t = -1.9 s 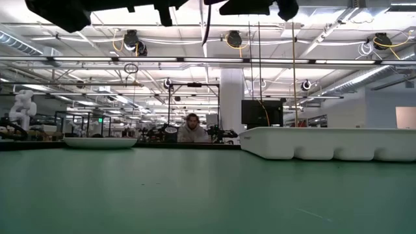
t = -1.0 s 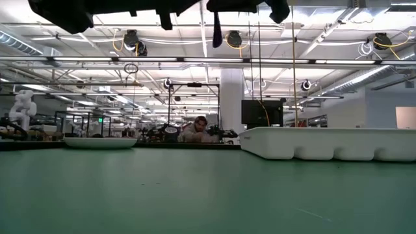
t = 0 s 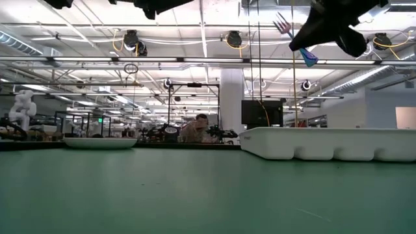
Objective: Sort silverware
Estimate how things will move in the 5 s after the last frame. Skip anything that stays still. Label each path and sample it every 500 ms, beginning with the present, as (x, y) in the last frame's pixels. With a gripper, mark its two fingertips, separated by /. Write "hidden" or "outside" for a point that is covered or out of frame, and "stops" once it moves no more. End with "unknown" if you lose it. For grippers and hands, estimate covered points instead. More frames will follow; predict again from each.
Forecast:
iridescent metal fork: (297, 41) (296, 67) (295, 93) (291, 113) (287, 122) (287, 125) (287, 135) (288, 138) hidden hidden hidden
robot's left gripper: outside (169, 11)/(170, 7) outside outside outside outside outside outside outside outside (134, 4)/outside
robot's right gripper: (290, 47)/(290, 47) (280, 60)/(280, 60) (288, 93)/(288, 93) (289, 121)/(289, 121) (288, 128)/(288, 128) (288, 131)/(288, 131) (292, 143)/(292, 143) (290, 143)/(290, 143) (286, 139)/(293, 143) (281, 90)/(286, 98) (270, 19)/(269, 29)

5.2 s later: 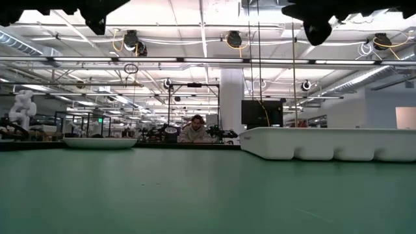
robot's left gripper: outside (127, 16)/(120, 3) (127, 30)/(122, 20) (128, 55)/(125, 45) (128, 59)/(125, 51) (128, 60)/(125, 51) (128, 59)/(124, 50) (129, 62)/(127, 55) stops
robot's right gripper: outside/(281, 10) (311, 27)/(306, 35) (331, 49)/(324, 57) (317, 76)/(314, 82) (315, 84)/(313, 89) (317, 82)/(316, 87) (332, 66)/(326, 72) stops

